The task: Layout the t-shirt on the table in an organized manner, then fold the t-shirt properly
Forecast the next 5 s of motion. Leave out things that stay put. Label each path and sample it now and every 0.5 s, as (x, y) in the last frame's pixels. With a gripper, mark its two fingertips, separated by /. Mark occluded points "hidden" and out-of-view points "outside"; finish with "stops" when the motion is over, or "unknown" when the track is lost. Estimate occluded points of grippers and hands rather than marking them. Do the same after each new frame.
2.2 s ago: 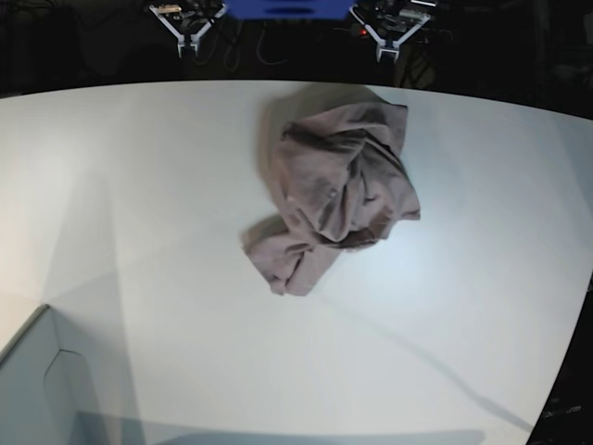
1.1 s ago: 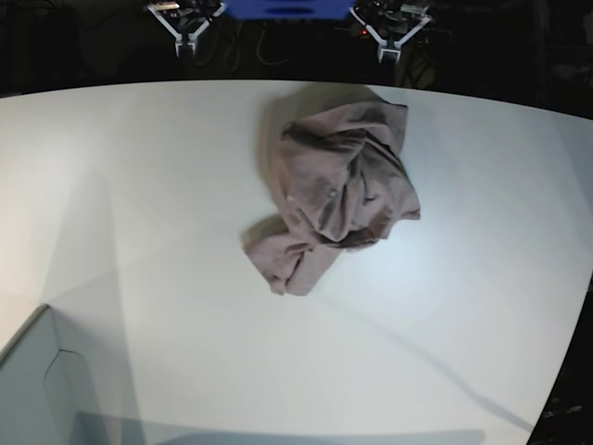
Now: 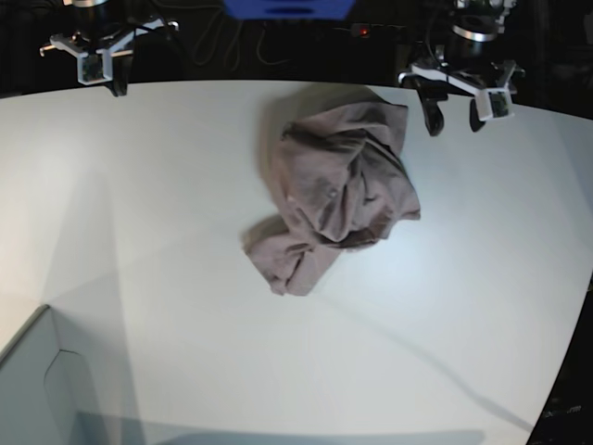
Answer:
mauve t-shirt: (336, 188) (336, 188) (336, 189) (345, 195) (347, 197) (347, 197) (348, 197) (400, 265) (391, 291) (357, 311) (336, 313)
robot's left gripper: (472, 122)/(436, 125) (415, 113)/(381, 116) (410, 125)/(410, 125) (514, 270)/(514, 270) (494, 223)/(471, 234) (450, 169)/(430, 181) (427, 171)/(426, 172) (488, 359)/(487, 359) outside outside outside
robot's right gripper: (124, 89)/(120, 90) (134, 87)/(113, 90) (134, 92)/(113, 95) (132, 95)/(111, 98) (134, 102)/(113, 104) (134, 115)/(114, 117) (134, 127)/(113, 128) (131, 132)/(110, 133) (131, 126)/(111, 128) (135, 124)/(115, 125) (142, 121)/(122, 121)

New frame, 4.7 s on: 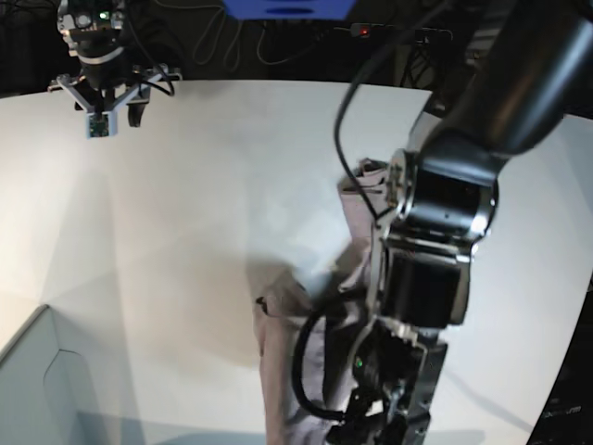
mauve t-shirt: (341, 320) (333, 309) (329, 302) (329, 302) (347, 308) (393, 324) (409, 327) (405, 323) (404, 323) (404, 323) (438, 298)
robot's left gripper: outside (353, 426)/(308, 443) (424, 245)/(380, 255) (442, 208)/(413, 217) (429, 213)/(428, 213) (539, 401)/(538, 402) (539, 408)/(521, 427) (536, 278)/(514, 298) (532, 169)/(515, 190) (492, 208)/(480, 222) (555, 166)/(555, 167)
robot's right gripper: (137, 121)/(117, 122) (142, 125)/(122, 125) (139, 154)/(119, 154) (138, 156)/(117, 156) (135, 167)/(114, 167) (134, 168)/(113, 168) (134, 160)/(114, 160) (132, 211)/(111, 210) (196, 279)/(157, 278) (220, 263)/(181, 265) (251, 264)/(214, 270)

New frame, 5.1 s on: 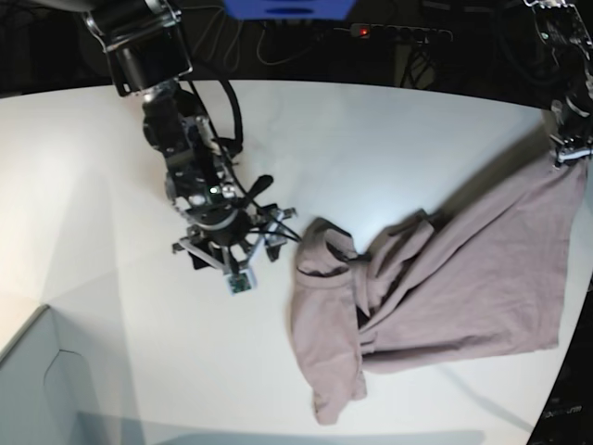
mauve t-shirt: (447, 291) (447, 288) (442, 277) (397, 259) (357, 256) (357, 255) (356, 257) (354, 258) (348, 255) (342, 270) (341, 316)
robot's left gripper: (567, 160)/(566, 161) (560, 140)/(560, 141) (563, 137)/(563, 138) (591, 168)/(591, 169) (562, 175)/(562, 176) (559, 177)/(558, 178) (577, 237)/(576, 238) (562, 240)/(561, 241) (561, 239)/(561, 240) (557, 214)/(556, 215) (547, 252)/(546, 253)
robot's right gripper: (269, 256)/(232, 266) (352, 228)/(317, 246) (315, 249)/(310, 251) (195, 280)/(192, 281) (150, 269)/(147, 270) (154, 278)/(121, 284) (211, 190)/(177, 195) (282, 191)/(251, 199) (238, 173)/(235, 174) (179, 148)/(175, 149) (161, 218)/(158, 219)

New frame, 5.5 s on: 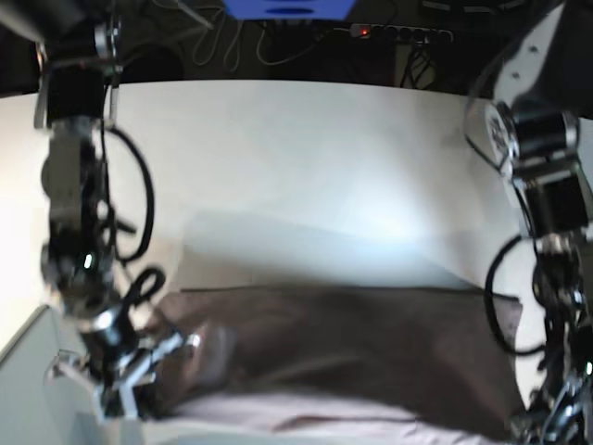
mauve t-shirt: (339, 362) (315, 438) (301, 439) (299, 354) (296, 285) (296, 284) (296, 282) (296, 282) (296, 278) (316, 240) (317, 225)
robot's left gripper: outside outside outside (513, 341)/(512, 342) (524, 250)/(523, 251) (517, 233)/(517, 233) (517, 234)/(516, 235) (518, 233)/(517, 233) (517, 223)/(517, 224) (542, 184)/(542, 185) (522, 152)/(522, 154)
robot's right gripper: (152, 409)/(148, 410) outside outside (110, 323)/(106, 324) (165, 218)/(162, 220) (196, 272)/(188, 278) (186, 209)/(154, 222) (212, 174)/(183, 183) (177, 169)/(175, 170) (187, 77)/(185, 78) (208, 20)/(205, 22)

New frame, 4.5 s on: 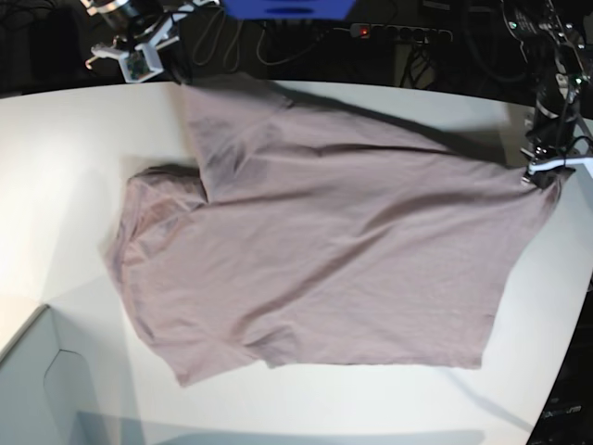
mauve t-shirt: (316, 240) (317, 225) (314, 226) (312, 229) (316, 234) stops
robot's left gripper: (542, 184)/(542, 185) (522, 152)/(522, 154) (544, 168)/(531, 189) (517, 188)/(507, 210) (532, 212)/(525, 233) (508, 250)/(495, 270) (521, 226)/(504, 243) (555, 193)/(540, 212) (556, 188)/(542, 208) (555, 189)/(541, 209) (555, 183)/(541, 203)
robot's right gripper: (187, 77)/(185, 78) (208, 20)/(205, 22) (152, 98)/(125, 106) (139, 221)/(122, 225) (149, 248)/(148, 248) (109, 307)/(107, 307) (127, 239)/(121, 240) (186, 162)/(149, 172) (203, 140)/(197, 142) (237, 160)/(235, 161) (213, 169)/(173, 189)

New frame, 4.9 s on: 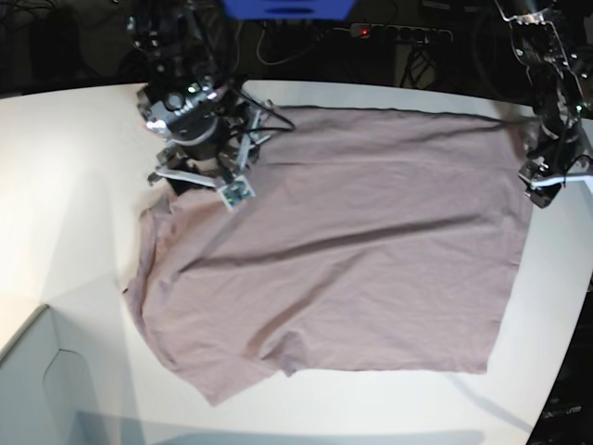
mauve t-shirt: (316, 238) (320, 239) (320, 239) (318, 237) (316, 234) (315, 233) (311, 238) (303, 245) stops
robot's left gripper: (554, 183)/(540, 202) (544, 178)/(531, 198) (545, 178)/(532, 198) (533, 178)/(522, 198) (521, 193)/(509, 213) (532, 190)/(519, 210) (532, 185)/(519, 205) (531, 189)/(518, 208) (540, 205)/(526, 225) stops
robot's right gripper: (244, 160)/(207, 182) (165, 143)/(130, 160) (185, 129)/(151, 144) (150, 99)/(116, 108) (140, 40)/(105, 51) (125, 158)/(87, 168) (142, 227)/(110, 233) (69, 265)/(39, 260) (115, 224)/(77, 225) (184, 150)/(147, 161) (279, 160)/(245, 184)

